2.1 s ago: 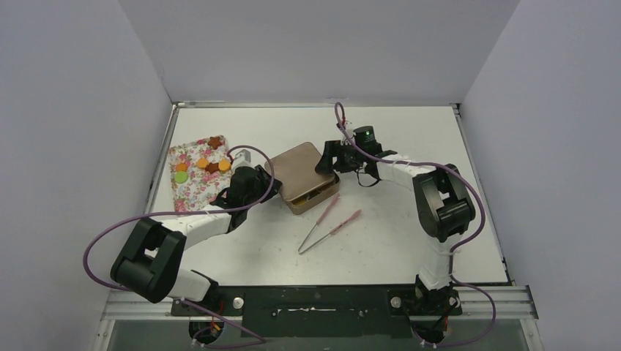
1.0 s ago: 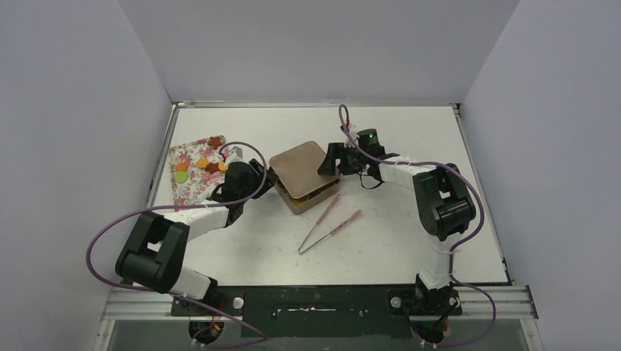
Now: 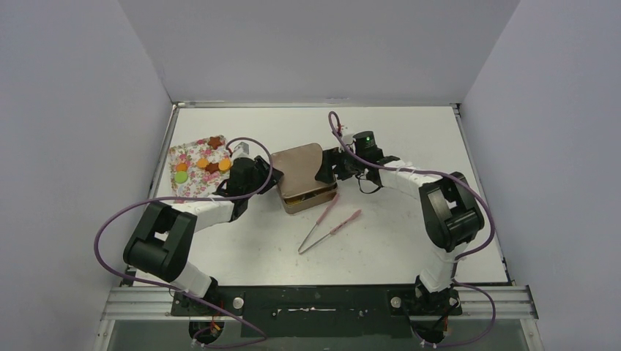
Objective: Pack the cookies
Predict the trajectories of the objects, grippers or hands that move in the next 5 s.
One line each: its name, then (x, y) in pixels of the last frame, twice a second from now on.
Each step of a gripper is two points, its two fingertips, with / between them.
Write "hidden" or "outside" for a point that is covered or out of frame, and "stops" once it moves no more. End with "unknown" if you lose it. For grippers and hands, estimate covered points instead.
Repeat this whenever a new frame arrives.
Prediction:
gold square tin lid: (302, 171) (301, 171) (302, 174) (304, 176) (307, 177) (307, 177) (308, 177) (307, 177) (301, 176) (292, 175) (289, 176)
gold square cookie tin base: (305, 182) (305, 183) (305, 184) (306, 184) (308, 184) (308, 184) (308, 184) (307, 184) (301, 182) (292, 181) (289, 182)
robot's left gripper: (276, 177)/(282, 173) (276, 179)/(280, 177) (276, 183)/(279, 182) (278, 186)/(280, 185) (281, 188)/(284, 187) (282, 188)/(285, 187) (283, 189)/(286, 188) (284, 191)/(289, 189) (277, 186)/(283, 184) (261, 171)/(270, 167) (254, 153)/(269, 148)
robot's right gripper: (317, 177)/(331, 172) (316, 177)/(330, 171) (316, 173)/(330, 167) (319, 180)/(333, 174) (321, 178)/(337, 172) (340, 171)/(356, 171) (334, 181)/(346, 183) (333, 184)/(341, 186) (329, 185)/(334, 187) (307, 199)/(313, 199) (327, 167)/(337, 169)

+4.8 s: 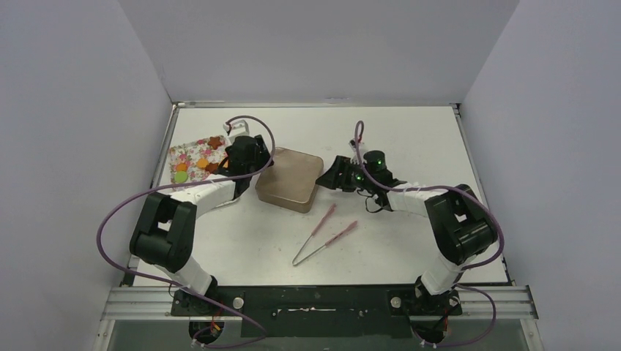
gold square tin lid: (289, 176) (289, 176) (288, 177) (292, 180) (293, 181) (293, 180) (305, 177) (308, 176) (307, 175) (308, 175) (313, 172)
gold square cookie tin base: (289, 182) (289, 182) (288, 183) (292, 186) (293, 187) (293, 186) (305, 183) (308, 182) (307, 181) (308, 181) (313, 178)
robot's left gripper: (253, 160)/(268, 155) (262, 153)/(275, 149) (268, 156)/(279, 153) (274, 157)/(284, 155) (276, 158)/(287, 156) (275, 158)/(285, 155) (276, 165)/(282, 162) (273, 172)/(280, 168) (275, 178)/(282, 174) (279, 180)/(285, 176) (293, 187)/(300, 184)
robot's right gripper: (318, 181)/(329, 182) (323, 159)/(333, 162) (320, 162)/(325, 164) (322, 167)/(329, 171) (325, 170)/(328, 172) (326, 169)/(328, 170) (320, 150)/(326, 152) (333, 147)/(343, 150) (336, 180)/(346, 182) (331, 187)/(337, 189) (341, 170)/(347, 172)

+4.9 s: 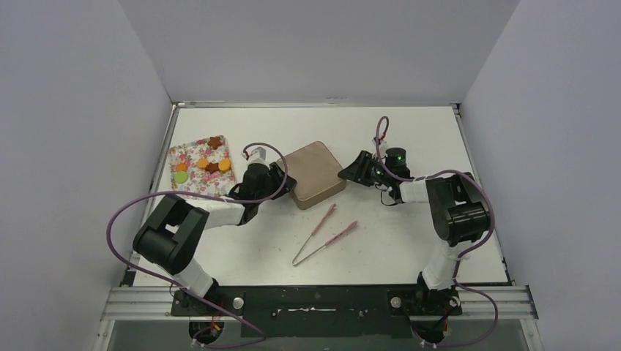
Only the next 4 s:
robot's left gripper: (289, 184)/(295, 181) (266, 174)/(277, 167) (274, 170)/(282, 164) (280, 168)/(284, 165) (278, 174)/(289, 167) (235, 164)/(253, 152) (178, 182)/(206, 172) (159, 195)/(189, 184) (157, 195)/(187, 183)
robot's right gripper: (340, 174)/(345, 176) (345, 160)/(357, 165) (344, 163)/(354, 169) (344, 165)/(351, 169) (361, 152)/(378, 158) (401, 146)/(428, 153) (435, 163)/(468, 174) (434, 172)/(469, 182) (435, 170)/(470, 179)

